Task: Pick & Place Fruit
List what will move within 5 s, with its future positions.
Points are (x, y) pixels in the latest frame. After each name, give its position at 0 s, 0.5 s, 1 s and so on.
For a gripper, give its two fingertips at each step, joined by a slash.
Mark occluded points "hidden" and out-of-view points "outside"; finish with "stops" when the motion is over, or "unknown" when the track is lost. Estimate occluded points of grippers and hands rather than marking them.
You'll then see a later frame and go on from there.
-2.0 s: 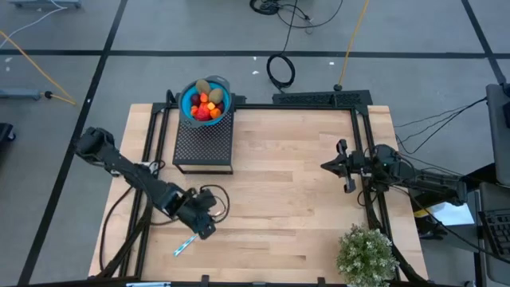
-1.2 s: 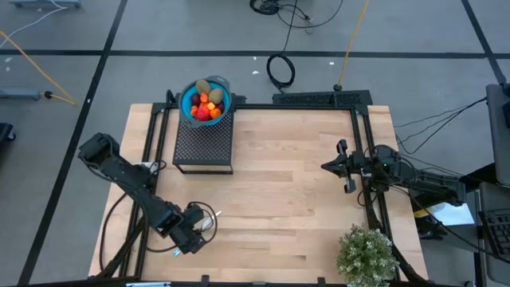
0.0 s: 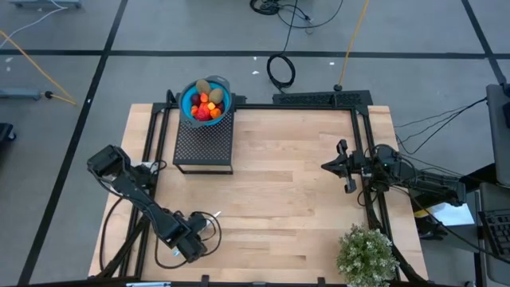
knife with blue patterned handle: (198, 234) (199, 234) (214, 226) (218, 223) (222, 195) (227, 179) (224, 159) (216, 149) (213, 144) (211, 143) (208, 144)
robot's left gripper: (194, 234)/(196, 238) (197, 235)/(198, 236) (213, 229)/(213, 230) (220, 225)/(220, 226) (225, 195)/(225, 197) (227, 181)/(227, 183) (216, 160)/(217, 162) (205, 151)/(205, 153) (203, 146)/(203, 148) (202, 147)/(202, 149) (199, 147)/(199, 149)

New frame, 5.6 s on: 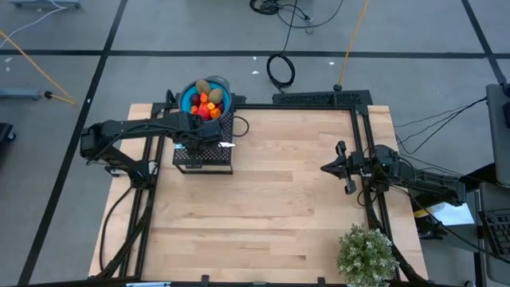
robot's left gripper: (196, 147)/(196, 149) (196, 146)/(196, 147) (194, 142)/(193, 148) (193, 140)/(193, 148) (202, 150)/(202, 155) (199, 164)/(199, 164) (193, 172)/(193, 172) (190, 176)/(190, 176) (191, 178)/(191, 178) (190, 178)/(190, 178) (195, 181)/(195, 181)
robot's right gripper: (321, 168)/(321, 168) (321, 168)/(321, 168) (321, 168)/(321, 168) (321, 168)/(321, 168) (321, 169)/(321, 169) (321, 169)/(321, 169) (321, 169)/(321, 169) (321, 169)/(321, 169) (320, 158)/(320, 158) (319, 163)/(319, 163) (319, 163)/(319, 163)

